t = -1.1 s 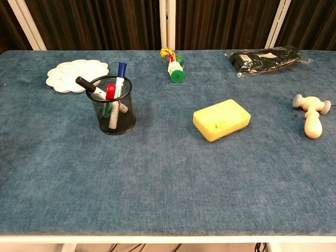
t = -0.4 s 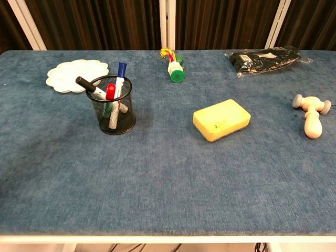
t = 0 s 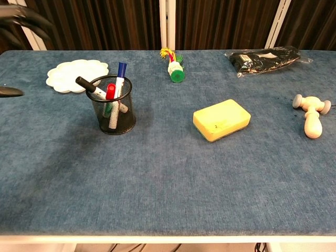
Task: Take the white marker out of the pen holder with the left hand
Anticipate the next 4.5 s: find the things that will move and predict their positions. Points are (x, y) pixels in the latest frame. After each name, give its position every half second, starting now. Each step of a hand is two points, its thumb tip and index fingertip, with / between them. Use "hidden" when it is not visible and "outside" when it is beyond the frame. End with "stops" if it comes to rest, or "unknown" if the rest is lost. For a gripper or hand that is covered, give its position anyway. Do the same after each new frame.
white marker with black cap: (102, 94) (102, 94) (102, 94) (102, 94) (102, 94) (102, 94) (102, 95) (98, 88) (62, 56) (51, 73)
left robot hand: (24, 93)/(54, 27) (69, 98)/(92, 53) (70, 89)/(81, 69) (78, 88)/(85, 74) (82, 87)/(86, 77) (84, 87)/(86, 78) (85, 87)/(86, 79) (81, 79)/(83, 70) (38, 46)/(39, 36) (30, 65)/(31, 56)

